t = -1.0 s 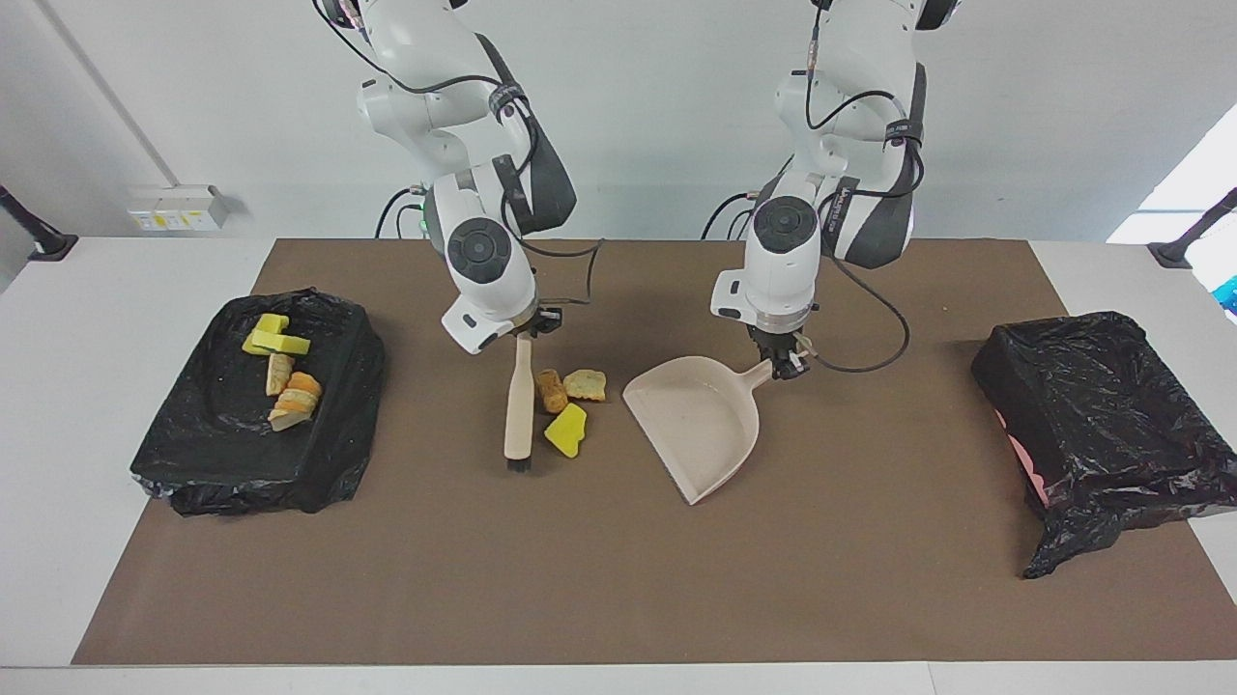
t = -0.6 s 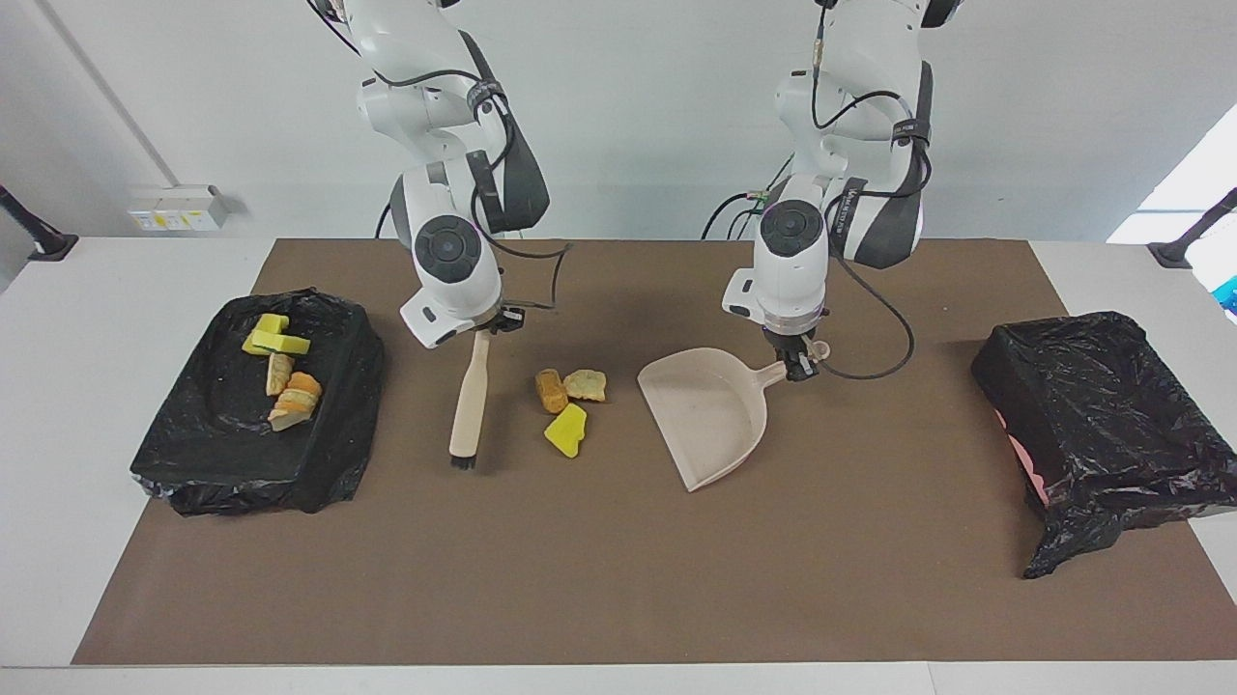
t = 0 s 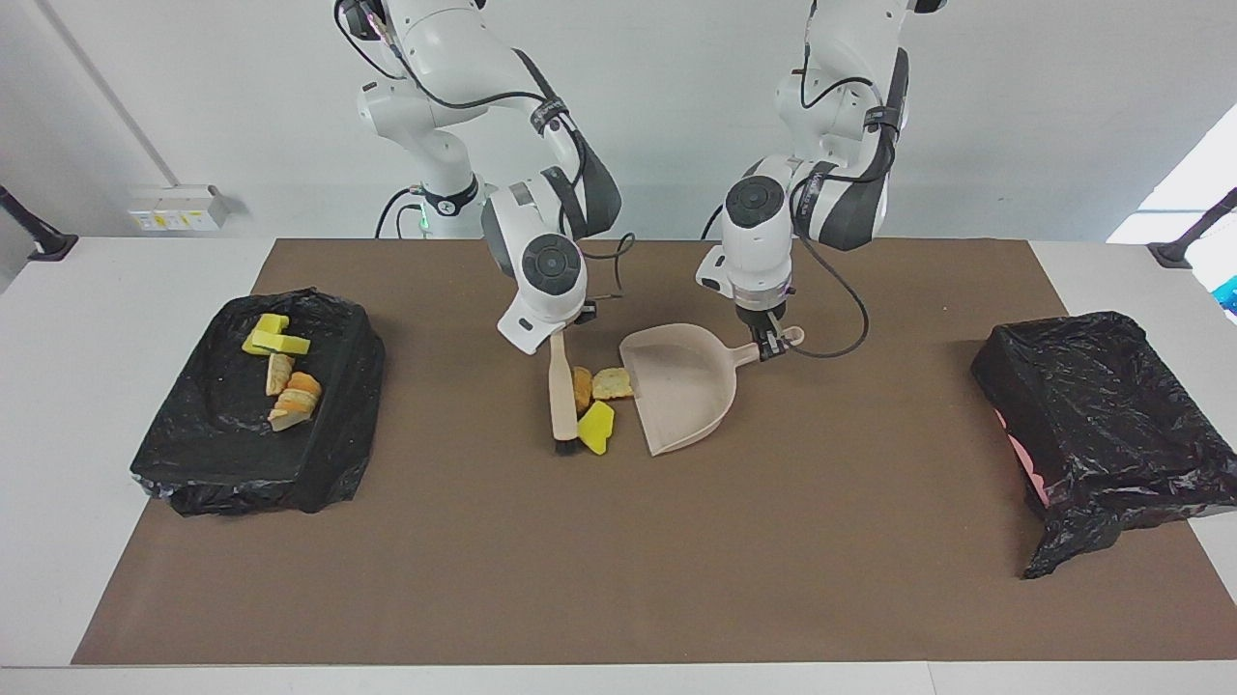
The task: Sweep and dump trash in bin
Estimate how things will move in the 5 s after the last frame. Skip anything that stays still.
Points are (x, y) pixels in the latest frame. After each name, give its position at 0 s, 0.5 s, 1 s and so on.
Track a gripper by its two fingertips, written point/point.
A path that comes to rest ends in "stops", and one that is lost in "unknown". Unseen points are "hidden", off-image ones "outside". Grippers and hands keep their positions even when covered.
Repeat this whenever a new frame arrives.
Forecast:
beige hand brush: (562, 392) (630, 382) (644, 367) (640, 309) stops
beige dustpan: (684, 382) (686, 382) (700, 384) (767, 392) (926, 388) (1079, 359) (1144, 359) (1158, 363) (1173, 355) (1190, 332) (1178, 338)
yellow sponge piece: (595, 427) (703, 407) (711, 407) (787, 415) (953, 407) (1107, 376) (1173, 378) (1160, 388) (1154, 386) (1146, 377) (1133, 378)
golden brown bread piece: (580, 388) (646, 376) (680, 375) (748, 380) (903, 373) (1046, 344) (1107, 347) (1083, 375) (1061, 393) (1051, 398) (1051, 398)
pale bread piece: (613, 382) (675, 373) (713, 369) (787, 375) (941, 367) (1088, 338) (1158, 338) (1122, 356) (1091, 379) (1077, 396) (1077, 396)
robot's left gripper: (761, 345)/(767, 359) (764, 345)/(771, 359) (776, 349)/(782, 363) (855, 352)/(863, 367) (1012, 336)/(1027, 350) (1161, 299)/(1181, 312) outside outside outside outside outside
robot's right gripper: (546, 325)/(560, 325) (633, 318)/(646, 316) (633, 299)/(646, 297) (639, 246)/(653, 246) (635, 241)/(648, 241) (641, 254)/(653, 254) (627, 264)/(657, 264) (589, 291)/(639, 294) (531, 319)/(586, 327) (442, 312)/(502, 318) (362, 269)/(428, 272)

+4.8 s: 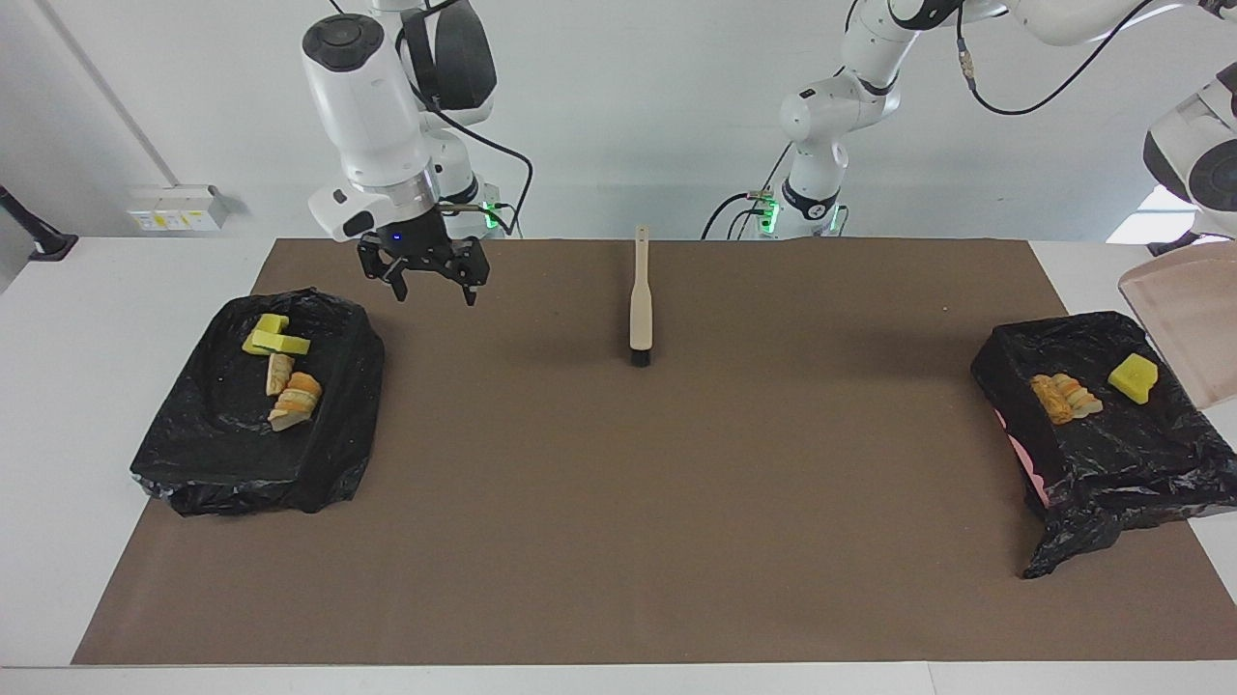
beige dustpan: (1198, 319) (1151, 364) (1038, 438) (879, 488) (761, 494) (709, 493) (671, 511) (659, 518) (647, 512) stops
robot's left gripper: outside outside (1100, 343)/(1124, 354) (901, 388)/(923, 394) (760, 398)/(780, 400) (692, 400)/(712, 401) (644, 428)/(663, 428) (641, 426)/(660, 426) (630, 421)/(668, 421) (709, 373)/(767, 371) (826, 303)/(889, 305)
robot's right gripper: (394, 291)/(458, 294) (333, 249)/(401, 252) (317, 246)/(385, 249) (317, 246)/(385, 249) (317, 246)/(385, 249) (317, 246)/(385, 249) (317, 246)/(385, 249) (317, 246)/(385, 249) (318, 244)/(386, 247) (311, 243)/(378, 248) (300, 243)/(366, 248)

